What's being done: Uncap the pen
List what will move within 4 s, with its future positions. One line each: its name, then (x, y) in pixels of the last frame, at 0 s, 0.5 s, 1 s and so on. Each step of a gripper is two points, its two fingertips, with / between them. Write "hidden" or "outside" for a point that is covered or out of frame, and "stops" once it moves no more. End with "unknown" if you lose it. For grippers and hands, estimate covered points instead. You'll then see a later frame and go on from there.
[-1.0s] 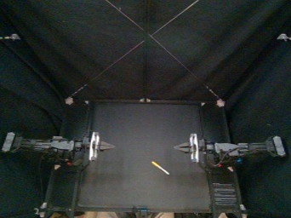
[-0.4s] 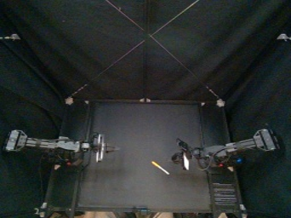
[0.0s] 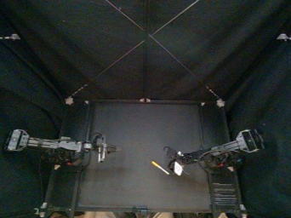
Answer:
white pen with yellow cap: (161, 168) (161, 168) (160, 168) (154, 161) (148, 154) (143, 150) (140, 149) stops
robot's left gripper: (118, 151)/(118, 151) (118, 151)/(118, 151) (118, 151)/(118, 151) (118, 151)/(118, 151) (121, 142)/(121, 152) (127, 143)/(127, 153) (131, 144)/(132, 154) (131, 144)/(132, 152) (132, 146)/(132, 150)
robot's right gripper: (171, 173)/(172, 169) (168, 177)/(170, 169) (167, 177)/(169, 171) (167, 175)/(167, 173) (156, 159)/(156, 156) (150, 154)/(150, 152) (146, 154)/(146, 152) stops

